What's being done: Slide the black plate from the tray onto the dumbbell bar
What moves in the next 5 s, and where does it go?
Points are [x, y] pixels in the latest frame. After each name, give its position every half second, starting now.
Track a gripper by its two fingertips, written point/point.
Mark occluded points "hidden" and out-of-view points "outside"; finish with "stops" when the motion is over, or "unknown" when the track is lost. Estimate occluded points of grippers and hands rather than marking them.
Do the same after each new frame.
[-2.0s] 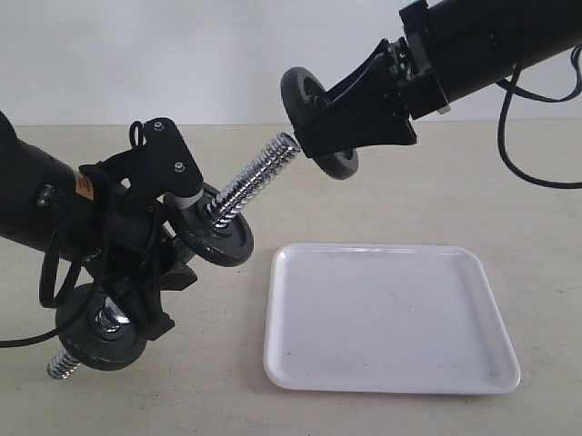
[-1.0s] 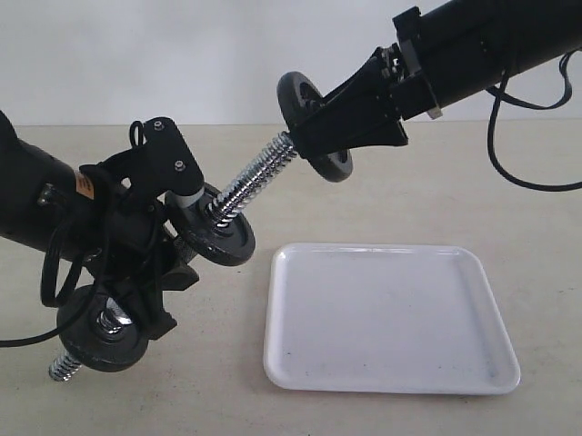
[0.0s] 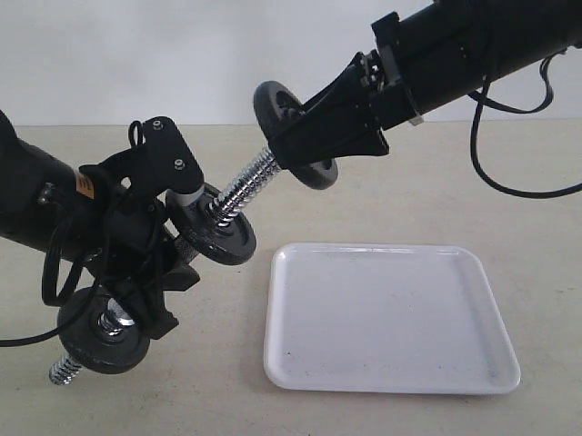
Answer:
black weight plate: [296, 135] [295, 134] [297, 134] [295, 158] [277, 154] [254, 171] [244, 187] [221, 219] [221, 222] [222, 243] [209, 256]
chrome dumbbell bar with plates: [166, 268] [166, 268] [169, 270] [157, 282] [161, 276] [164, 274] [162, 280] [157, 286] [161, 282] [159, 298] [145, 318]
robot's left gripper: [186, 258]/[195, 279] [186, 258]/[195, 279] [190, 260]/[199, 281] [180, 272]/[188, 294] [184, 262]/[193, 284] [184, 263]/[193, 285] [183, 265]/[192, 287] [177, 277]/[186, 299] [192, 252]/[203, 273] [172, 305]/[180, 328] [167, 288]/[178, 306]
robot's right gripper: [274, 147]/[297, 121] [273, 145]/[299, 117] [275, 145]/[302, 116] [274, 170]/[297, 148] [258, 158]/[280, 143] [231, 177]/[257, 155] [225, 192]/[252, 171] [195, 226]/[223, 199] [233, 183]/[265, 167] [307, 137]/[338, 122] [341, 151]/[342, 151]

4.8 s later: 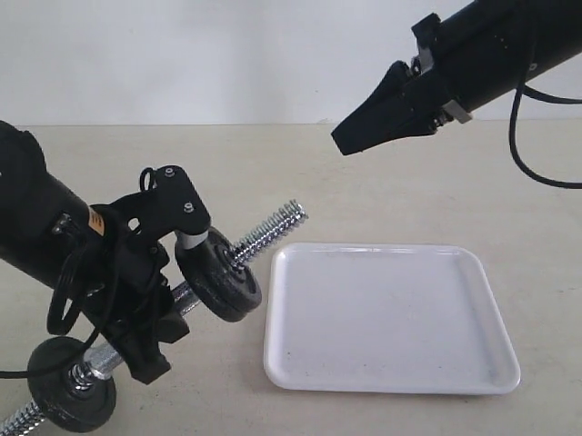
black weight plate: [224, 271] [186, 233] [157, 206] [157, 216] [173, 231] [195, 231] [216, 232] [230, 233] [233, 234] stops
chrome dumbbell bar with plates: [152, 325] [136, 307] [124, 295] [133, 308] [149, 309] [174, 304] [197, 302] [212, 302] [216, 302] stops
robot's left gripper: [174, 309]/[182, 331] [142, 270]/[159, 281] [136, 277]/[158, 279] [144, 292]/[166, 291] [161, 292]/[182, 288] [189, 281]/[209, 277] [202, 282]/[222, 278] [220, 284]/[240, 280] [228, 287]/[248, 284] stops

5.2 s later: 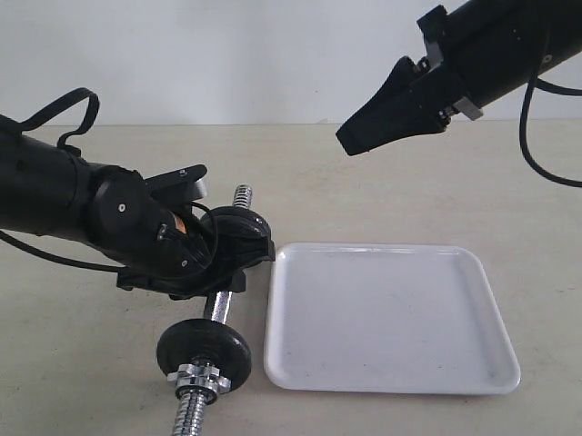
black weight plate: [236, 234] [236, 234] [236, 234] [240, 231] [241, 229] [249, 228] [260, 227] stops
chrome dumbbell bar with plates: [218, 302] [218, 302] [216, 302] [223, 298] [224, 296] [234, 296] [246, 296] [251, 296] stops
white tray: [387, 319] [387, 319] [387, 319] [387, 319] [387, 319] [391, 321] [398, 323] stops
robot's left gripper: [228, 287]/[248, 284] [228, 287]/[248, 284] [227, 287]/[247, 284] [229, 279]/[251, 275] [230, 277]/[251, 274] [247, 194]/[278, 185] [247, 187]/[278, 180] [226, 115]/[229, 117] [109, 98]/[113, 100] outside outside
robot's right gripper: [341, 143]/[341, 143] [341, 143]/[341, 143] [341, 143]/[341, 143] [341, 143]/[341, 143] [341, 143]/[341, 143] [343, 146]/[343, 146] [344, 146]/[344, 146] [374, 161]/[374, 161] [463, 67]/[463, 67] outside outside

